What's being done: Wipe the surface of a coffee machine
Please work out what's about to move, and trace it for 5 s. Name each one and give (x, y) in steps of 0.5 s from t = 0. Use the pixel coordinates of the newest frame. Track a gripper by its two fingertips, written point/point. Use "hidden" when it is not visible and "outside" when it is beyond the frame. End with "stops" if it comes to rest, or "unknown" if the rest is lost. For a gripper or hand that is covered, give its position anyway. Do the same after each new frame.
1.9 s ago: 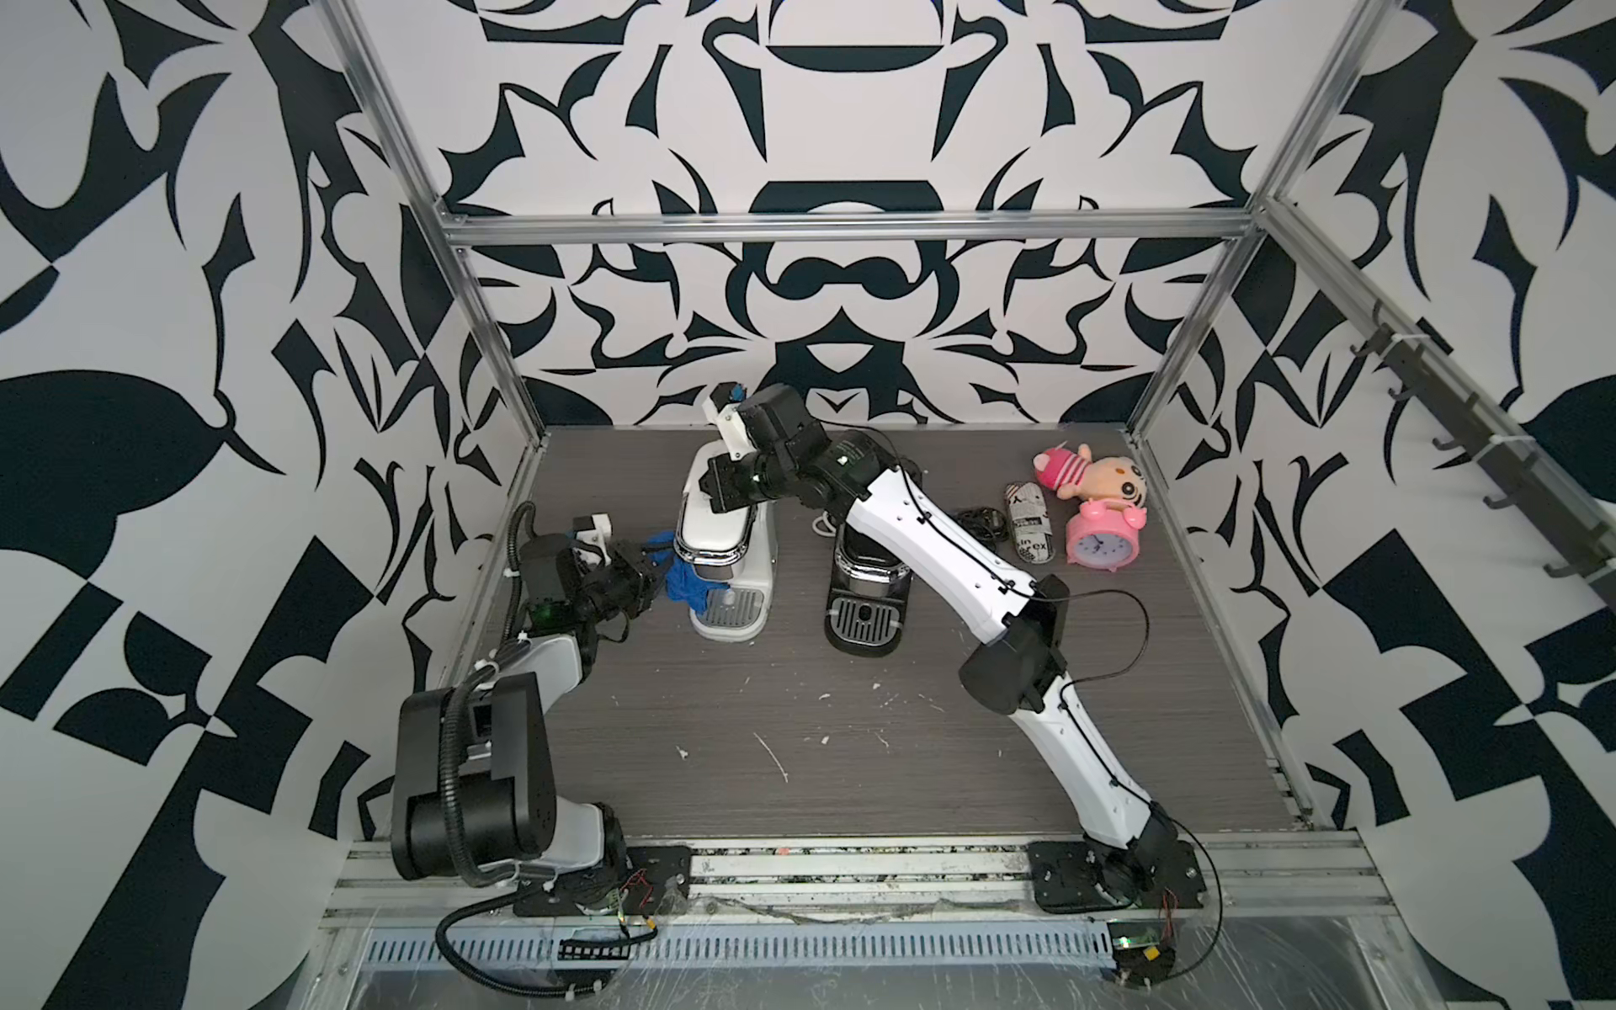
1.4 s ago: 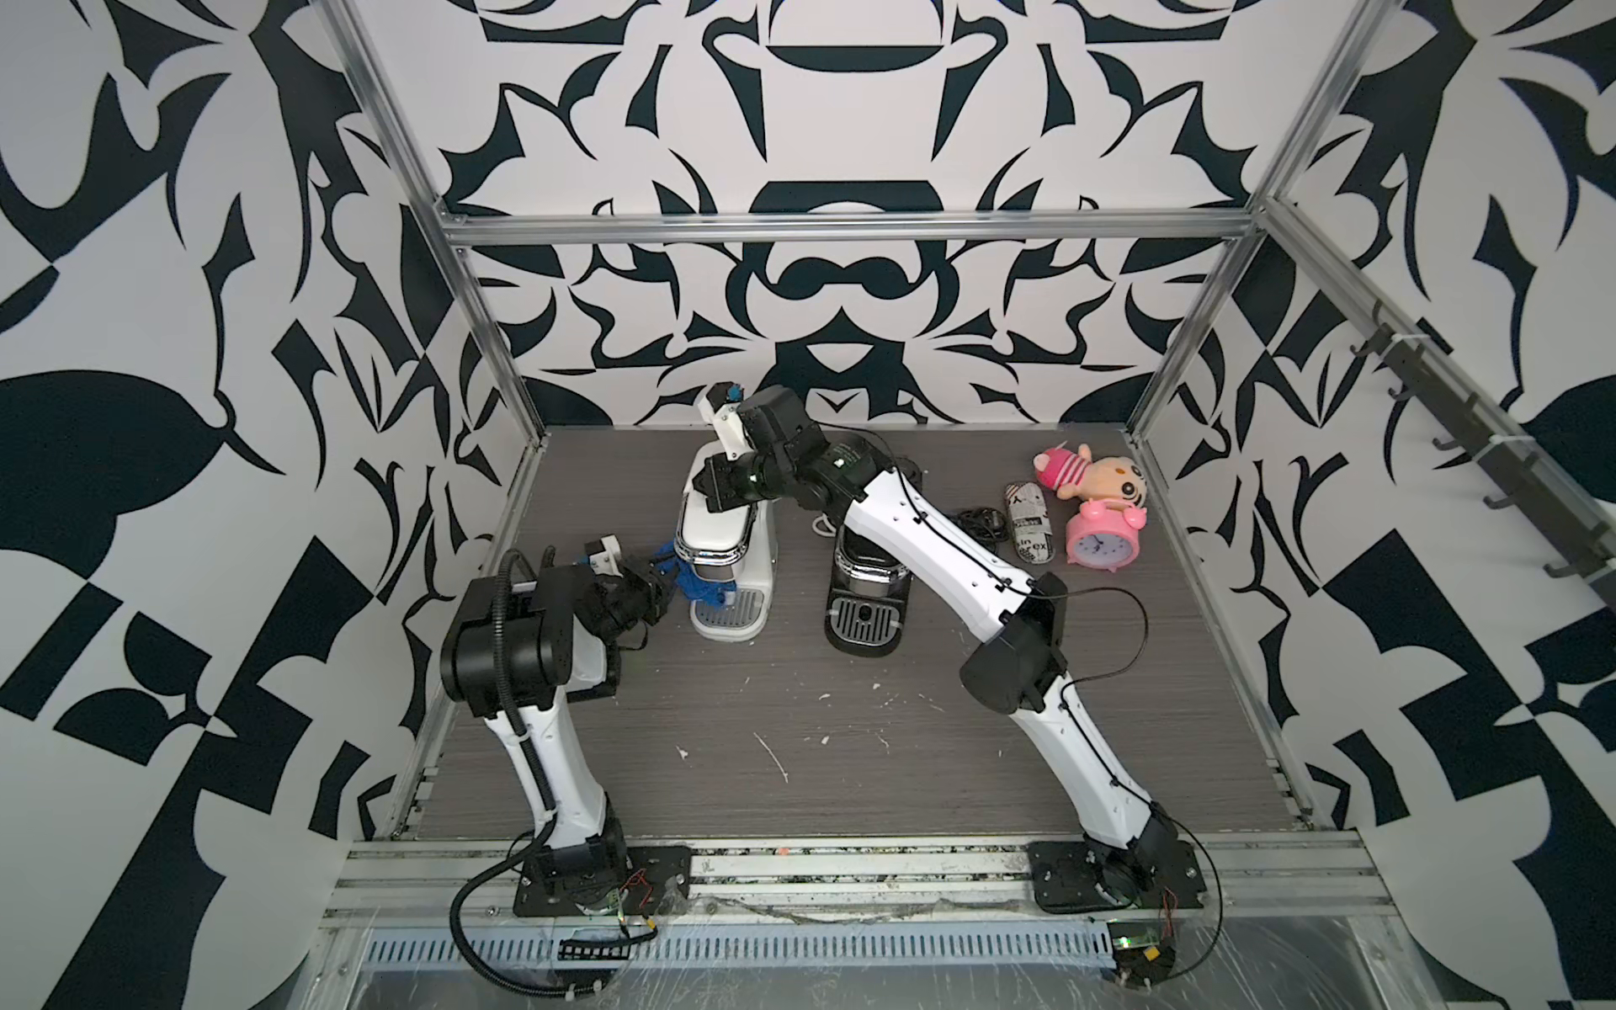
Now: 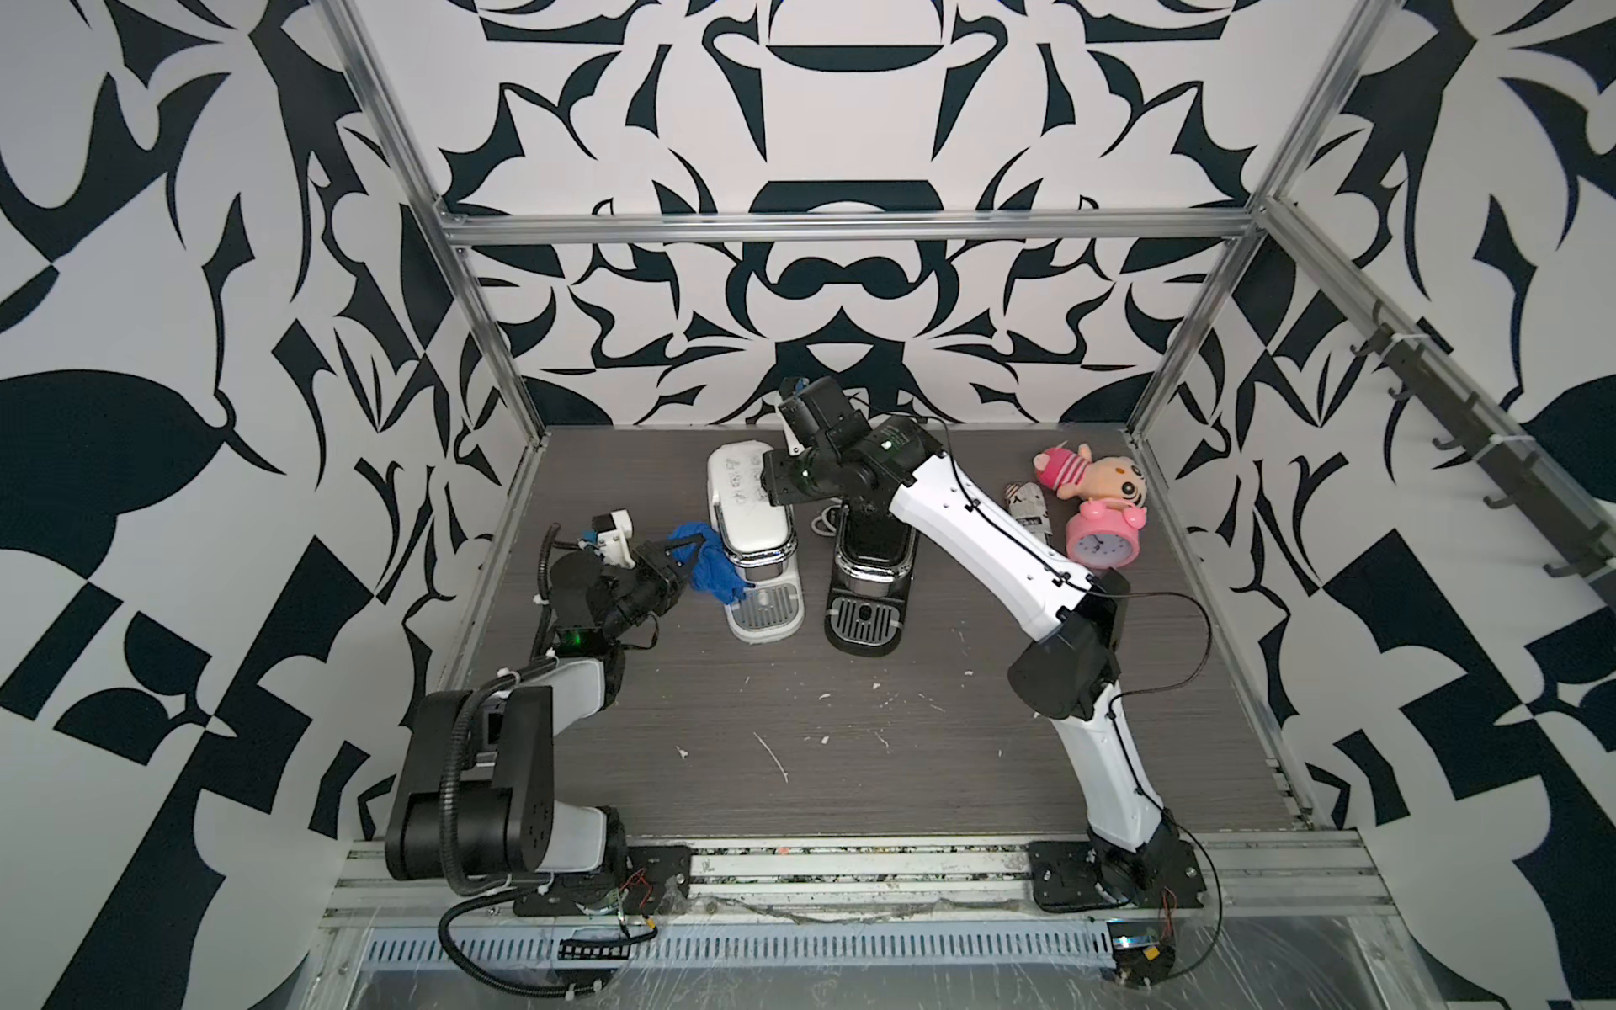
blue cloth: (710, 566) (710, 571) (704, 581) (707, 583) (722, 604) (735, 611) (739, 609) (752, 604) (751, 603) (722, 597) (690, 593)
left gripper: (687, 555)/(694, 571) (687, 558)/(694, 573) (687, 571)/(694, 583) (689, 573)/(697, 586) (704, 590)/(712, 605) (713, 595)/(723, 609) (717, 596)/(727, 609) (727, 598)/(737, 611) (728, 598)/(738, 611) (699, 588)/(713, 599) (666, 581)/(682, 590)
right gripper: (765, 472)/(773, 497) (747, 485)/(755, 510) (737, 500)/(747, 525) (735, 510)/(745, 535) (731, 516)/(741, 542) (732, 518)/(742, 543) (728, 508)/(738, 535) (717, 505)/(729, 533) (711, 505)/(725, 533) stops

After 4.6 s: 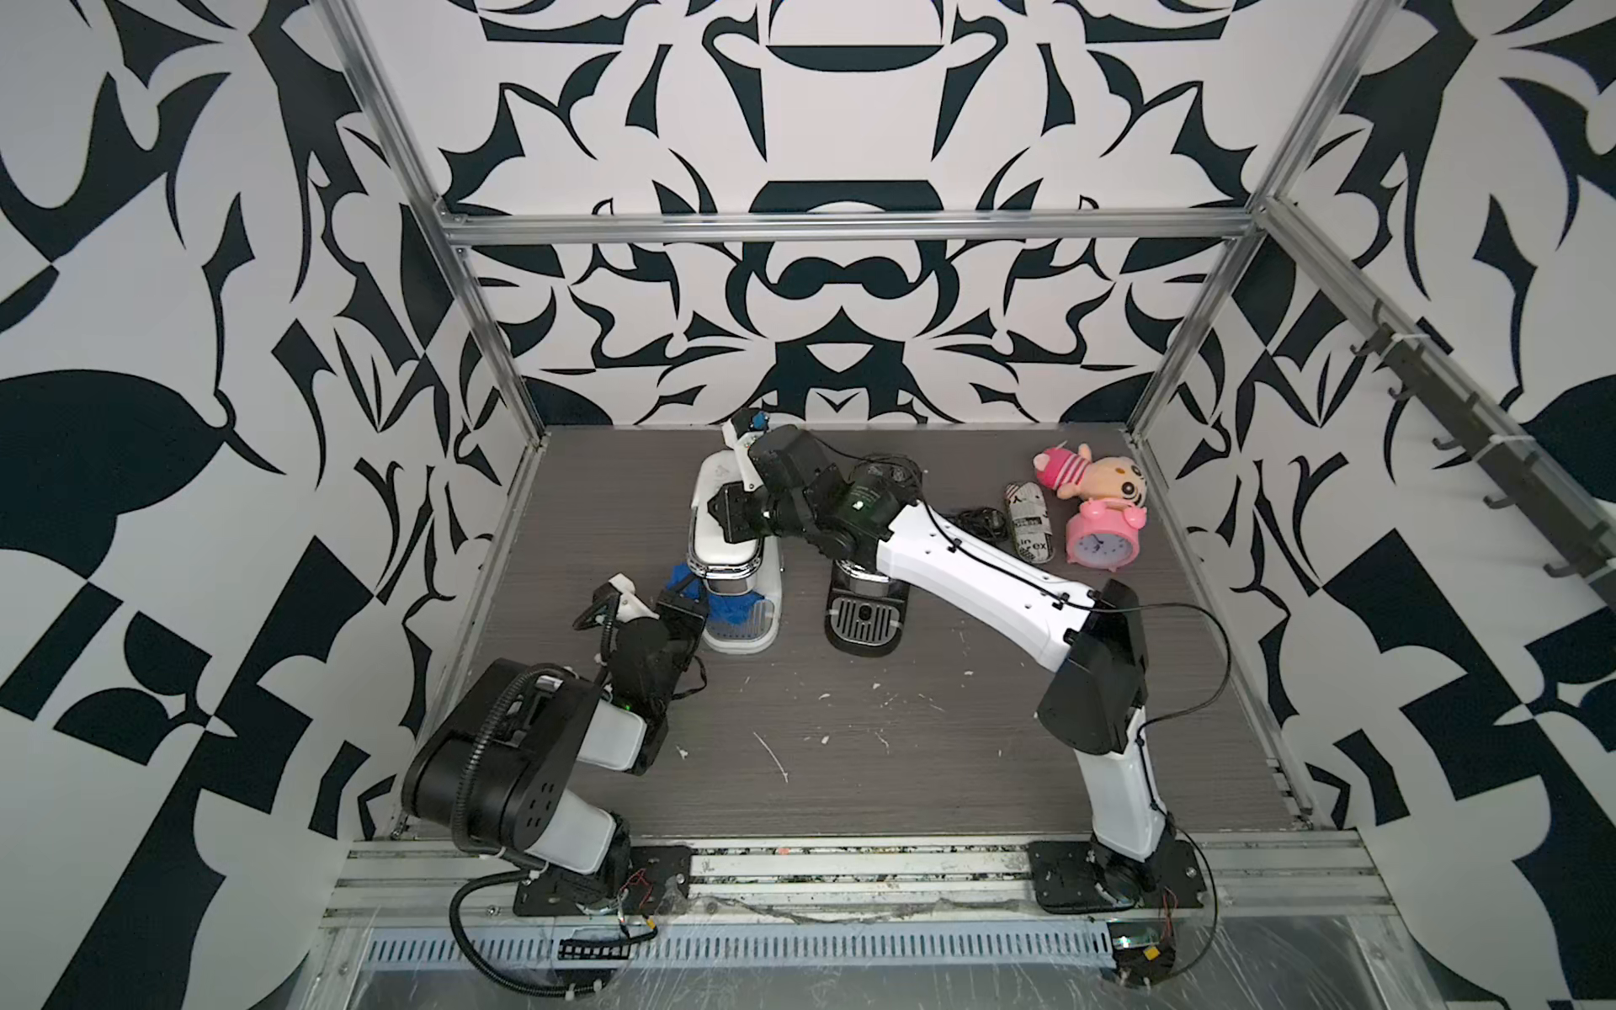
blue cloth: (715, 596) (684, 592) (652, 588) (644, 566) (679, 596) (725, 609) (708, 648) (692, 687) stops
left gripper: (692, 586)/(707, 596) (660, 580)/(676, 589) (628, 574)/(645, 582) (621, 543)/(636, 553) (664, 571)/(677, 583) (704, 581)/(715, 596) (691, 625)/(701, 640) (677, 669)/(687, 684) (653, 628)/(671, 654) (637, 598)/(660, 631) (633, 583)/(654, 619)
right gripper: (710, 505)/(725, 533) (706, 518)/(721, 542) (702, 530)/(717, 552) (717, 535)/(732, 555) (768, 523)/(780, 545) (780, 540)/(793, 563) (794, 539)/(807, 563) (808, 538)/(821, 563) (813, 535)/(824, 560) (844, 541)/(852, 566) (916, 561)/(919, 586)

